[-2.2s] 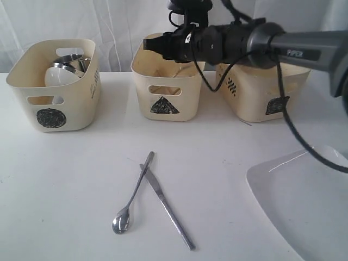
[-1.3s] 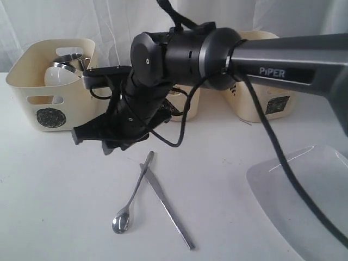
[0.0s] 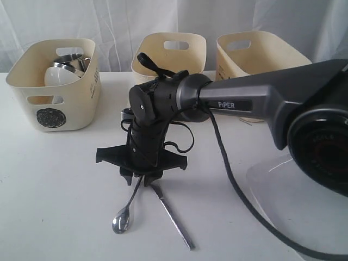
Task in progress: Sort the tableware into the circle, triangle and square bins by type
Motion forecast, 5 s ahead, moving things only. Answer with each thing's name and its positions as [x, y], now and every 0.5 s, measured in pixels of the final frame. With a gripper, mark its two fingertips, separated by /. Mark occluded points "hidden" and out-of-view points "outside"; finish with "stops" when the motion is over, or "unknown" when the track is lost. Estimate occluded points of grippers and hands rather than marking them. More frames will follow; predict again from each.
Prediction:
metal spoon: [132, 198] [138, 197] [156, 193] [143, 189] [102, 140] [117, 93] [154, 67] [179, 49] [184, 50] [189, 48] hidden
black robot gripper: [129, 185]/[146, 186] [141, 181]/[154, 181] [152, 175]/[159, 175] [133, 171]/[139, 170] [94, 117]/[100, 119] [112, 69]/[116, 74] [152, 45]/[155, 51] [181, 31]/[184, 37] [187, 30]/[190, 35] [190, 32]/[192, 37] [197, 14]/[197, 20]

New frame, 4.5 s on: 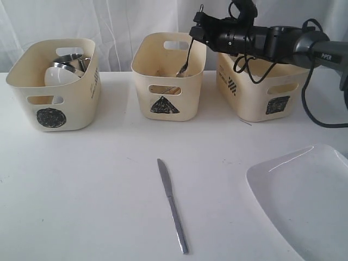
metal table knife: [172, 204] [172, 204] [172, 204] [172, 204] [172, 204] [172, 204] [173, 204] [175, 204] [176, 203] [184, 197] [187, 193]
black robot gripper: [190, 32]/[192, 37] [197, 14]/[197, 20] [241, 37]/[244, 41] [239, 108]/[247, 112] [175, 209]/[189, 211] [166, 219]/[185, 215] [165, 221]/[184, 215] [169, 217]/[186, 212] [173, 213]/[187, 210] [178, 200]/[190, 198] [180, 192]/[191, 190]

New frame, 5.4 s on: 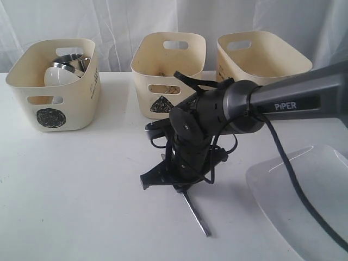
metal table knife: [184, 193] [184, 193] [186, 188] [173, 147] [165, 74] [166, 29] [178, 25] hidden hidden hidden hidden
black robot gripper: [178, 192]/[187, 190] [178, 192]/[186, 190] [179, 187]/[188, 185] [167, 145]/[175, 143] [161, 69]/[166, 72] [164, 23]/[166, 29] [175, 26]/[177, 32] [215, 34]/[218, 40] [270, 35]/[274, 40] outside outside

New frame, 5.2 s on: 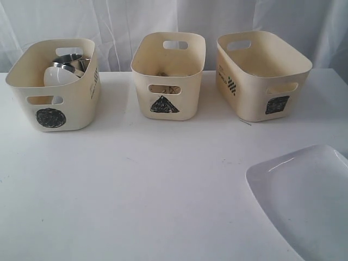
white square plate: [323, 207] [323, 207] [293, 198] [284, 188] [277, 177] [264, 127] [260, 53] [290, 5] [284, 32] [266, 55] [266, 55]
cream bin with square label: [263, 75] [263, 75] [263, 75] [263, 75] [263, 75] [263, 75] [263, 75] [263, 75] [262, 75] [254, 73] [254, 73]
black robot gripper: outside outside [343, 198]/[346, 206] [341, 191]/[346, 198] [333, 182]/[338, 189] [322, 133]/[328, 141] [313, 76]/[321, 83] outside [333, 17]/[333, 29] [310, 25]/[321, 34] outside

